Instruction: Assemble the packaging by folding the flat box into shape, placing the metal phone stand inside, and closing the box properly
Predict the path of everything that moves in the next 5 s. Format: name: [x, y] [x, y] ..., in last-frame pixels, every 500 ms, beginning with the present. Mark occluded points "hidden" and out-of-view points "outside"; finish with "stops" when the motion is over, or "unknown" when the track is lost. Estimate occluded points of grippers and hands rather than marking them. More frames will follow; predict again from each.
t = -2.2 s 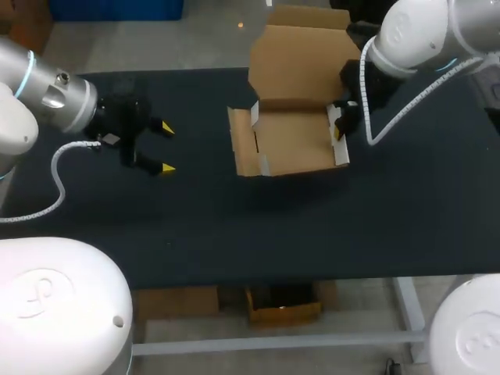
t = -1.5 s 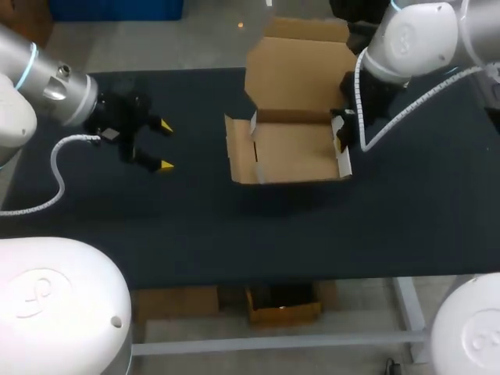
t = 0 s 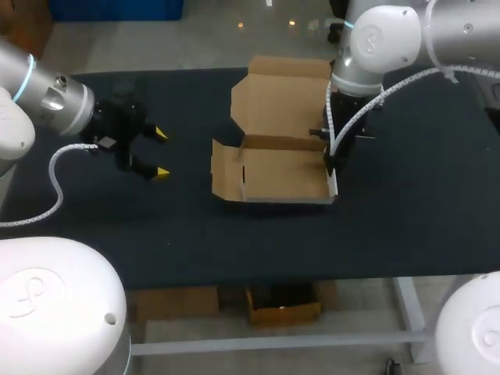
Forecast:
cardboard mailer box: [280, 134] [277, 142] [275, 150] [274, 154] stops
robot's right gripper: [335, 171] [329, 175] [328, 180] [330, 182] [327, 183] stops

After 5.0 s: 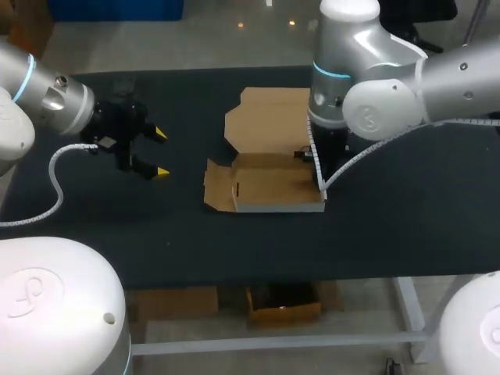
robot's left gripper: [161, 153] [161, 153] [161, 153] [161, 153] [161, 153] [161, 153] [161, 153] [161, 153] [174, 165] [188, 174] [192, 177]

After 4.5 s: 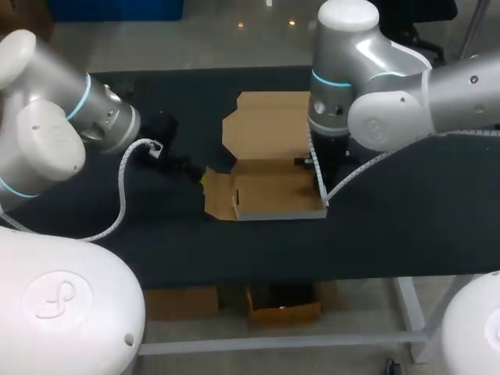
robot's left gripper: [188, 174] [192, 177] [198, 184] [207, 185] [216, 182] [229, 176] [211, 175] [190, 178] [193, 188] [207, 188] [220, 186]

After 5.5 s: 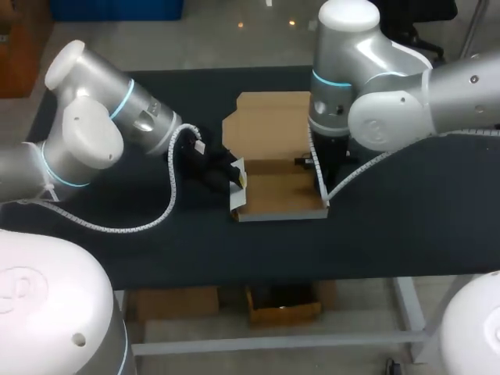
robot's left gripper: [233, 185] [238, 184] [240, 185] [239, 186] [235, 188] [233, 188] [233, 189] [232, 188] [231, 189] [229, 191] [226, 193]
robot's right gripper: [326, 190] [326, 190] [326, 190] [326, 190] [326, 190] [325, 190] [325, 190] [323, 184] [328, 183] [347, 181] [351, 183]

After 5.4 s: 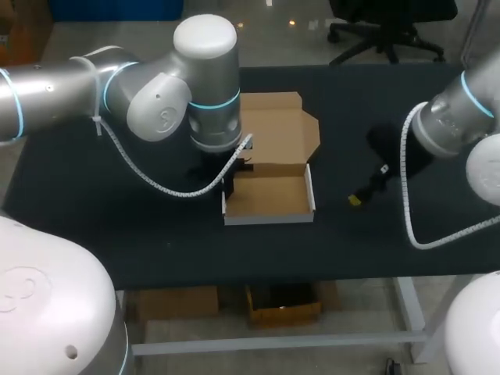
robot's left gripper: [222, 192] [222, 193] [220, 192] [223, 191] [220, 191] [221, 189] [217, 186] [184, 182] [149, 179] [132, 171] [126, 169]
robot's right gripper: [368, 187] [395, 190] [400, 188] [402, 190] [401, 190] [402, 190] [404, 190] [415, 182] [435, 175] [444, 170] [455, 173]

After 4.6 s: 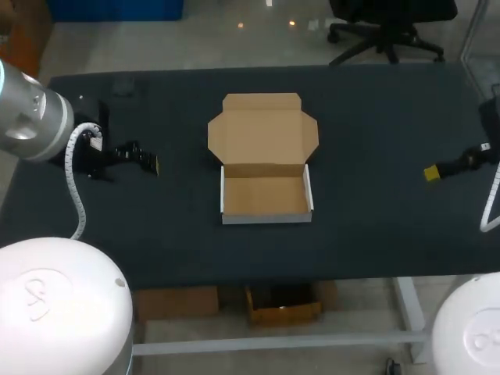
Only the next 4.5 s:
robot's left gripper: [130, 170] [126, 169] [123, 172] [119, 169] [116, 162] [117, 154] [117, 151] [113, 146] [113, 142] [114, 141]
robot's right gripper: [447, 171] [456, 174] stops

